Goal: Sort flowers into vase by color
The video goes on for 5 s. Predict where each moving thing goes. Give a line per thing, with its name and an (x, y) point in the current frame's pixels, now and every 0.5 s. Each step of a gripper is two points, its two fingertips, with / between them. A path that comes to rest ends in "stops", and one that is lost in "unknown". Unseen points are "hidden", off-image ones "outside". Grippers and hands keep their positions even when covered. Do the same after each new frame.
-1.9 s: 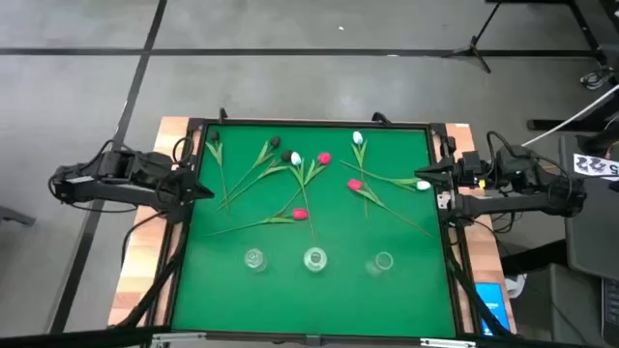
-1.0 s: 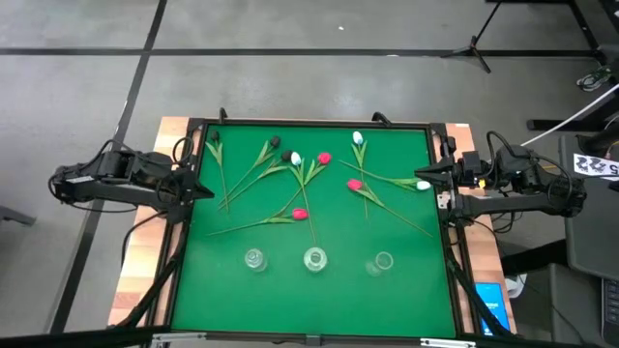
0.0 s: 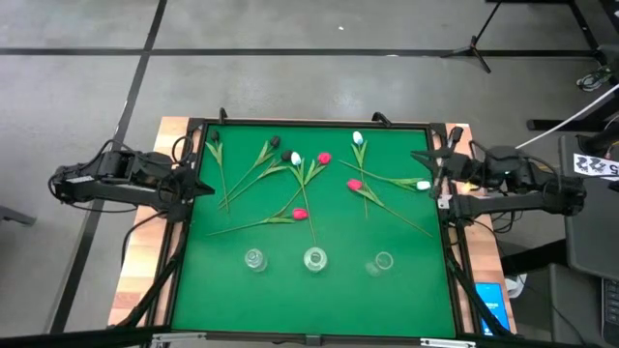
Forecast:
robot's left gripper: (215, 192)/(215, 193) (216, 192)/(215, 193) (221, 181)/(221, 182) (246, 181)/(246, 181) (243, 159)/(243, 159) (249, 174)/(249, 175) (250, 173)/(250, 173) (252, 184)/(255, 192) (227, 172)/(231, 180) (230, 182)/(235, 187) (240, 176)/(243, 184)
robot's right gripper: (409, 153)/(409, 151) (371, 154)/(372, 152) (350, 159)/(351, 157) (355, 156)/(356, 154) (376, 170)/(378, 166) (372, 187)/(378, 168) (369, 189)/(374, 169) (369, 187)/(375, 167) (363, 190)/(368, 171) (370, 198)/(373, 179) (368, 201)/(372, 182)

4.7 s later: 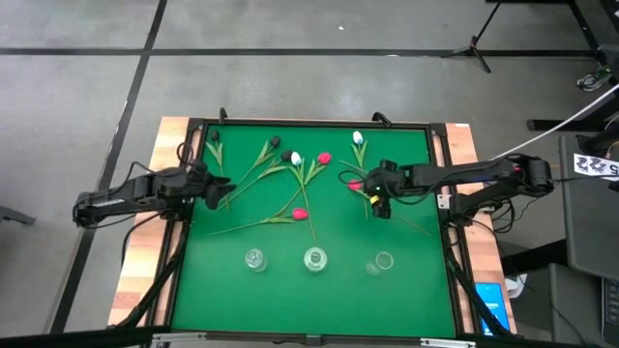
pink tulip: (381, 204) (381, 204) (381, 204) (382, 203) (372, 189) (377, 189) (398, 206) (411, 224) (411, 231) (398, 226) (391, 230)
robot's right gripper: (369, 199)/(373, 180) (369, 202)/(373, 184) (371, 202)/(374, 190) (372, 202)/(373, 198) (362, 187)/(362, 186) (369, 165)/(369, 165) (391, 211)/(391, 211) (414, 228)/(414, 228) (405, 230)/(405, 230) (400, 231)/(400, 231) (391, 230)/(391, 230)

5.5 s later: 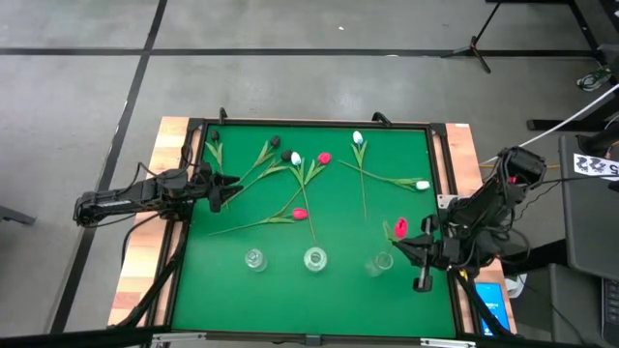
robot's right gripper: (394, 241)/(394, 240) (393, 242)/(394, 239) (392, 245)/(395, 234) (416, 192)/(424, 179) (447, 100)/(462, 87) (399, 144)/(402, 121) (340, 114)/(345, 102) (315, 142)/(323, 135) (295, 176)/(300, 169) (326, 161)/(331, 154) (322, 172)/(330, 168)

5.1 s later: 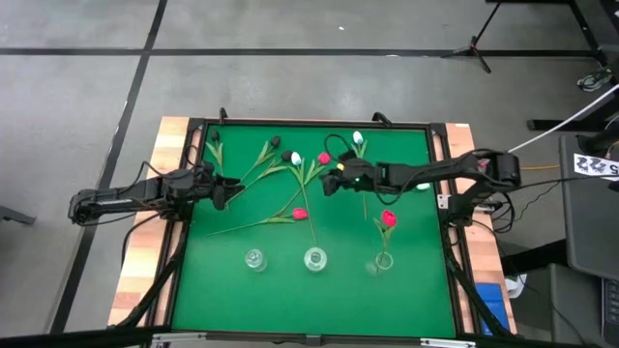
pink tulip: (306, 183) (306, 183) (306, 183) (306, 183) (305, 183) (305, 182) (309, 173) (319, 160) (335, 140) (365, 131) (405, 130)
pink tulip: (268, 221) (268, 221) (268, 221) (268, 221) (268, 221) (268, 221) (277, 218) (283, 216) stops
robot's right gripper: (318, 175)/(329, 170) (312, 174)/(326, 173) (309, 171)/(323, 173) (306, 170)/(320, 173) (303, 168)/(317, 171) (310, 170)/(315, 171) (310, 168)/(310, 168) (320, 142)/(320, 142) (332, 126)/(332, 126) (369, 122)/(369, 122) (405, 124)/(405, 124)

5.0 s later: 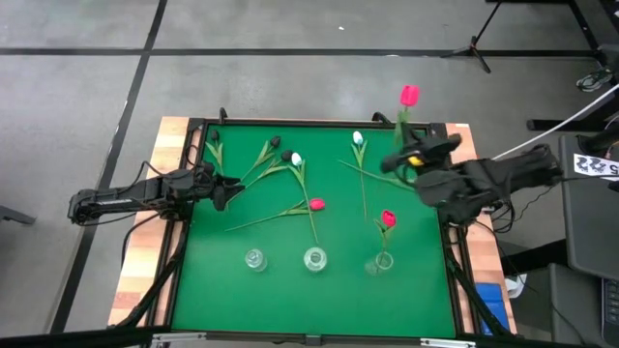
pink tulip: (405, 130) (412, 166) (411, 206) (439, 224) (476, 231) (488, 229) (469, 214) (455, 216) (428, 221) (412, 226) (404, 230)
robot's left gripper: (240, 181)/(245, 187) (239, 177)/(244, 182) (238, 176)/(243, 180) (237, 174)/(242, 177) stops
robot's right gripper: (405, 124)/(405, 124) (417, 157)/(417, 157) (417, 217)/(417, 217) (440, 232)/(440, 232) (516, 255)/(516, 255) (480, 222)/(480, 222) (488, 220)/(488, 220) (458, 215)/(458, 215) (430, 220)/(430, 220) (418, 224)/(418, 224) (410, 226)/(410, 226)

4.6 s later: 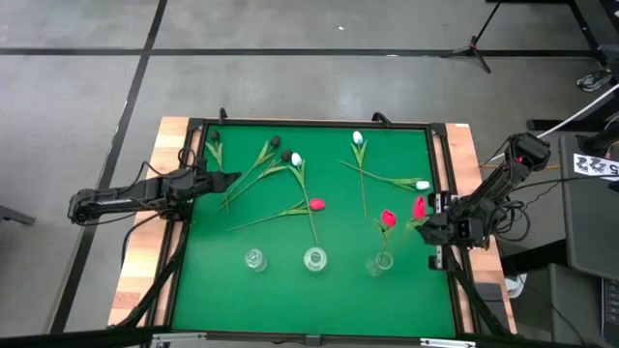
pink tulip: (409, 227) (402, 231) (396, 235) (377, 249) stops
robot's left gripper: (237, 174)/(242, 174) (237, 174)/(242, 174) (237, 174)/(242, 174) (242, 181)/(245, 182) (254, 183)/(255, 189) (273, 199)/(278, 210) (281, 200)/(286, 212) (281, 200)/(286, 211) (283, 203)/(289, 215) stops
robot's right gripper: (416, 224)/(416, 224) (409, 226)/(409, 226) (407, 233)/(407, 224) (417, 239)/(415, 222) (426, 232)/(424, 215) (426, 231)/(424, 214) (426, 231)/(424, 214) (420, 229)/(420, 212) stops

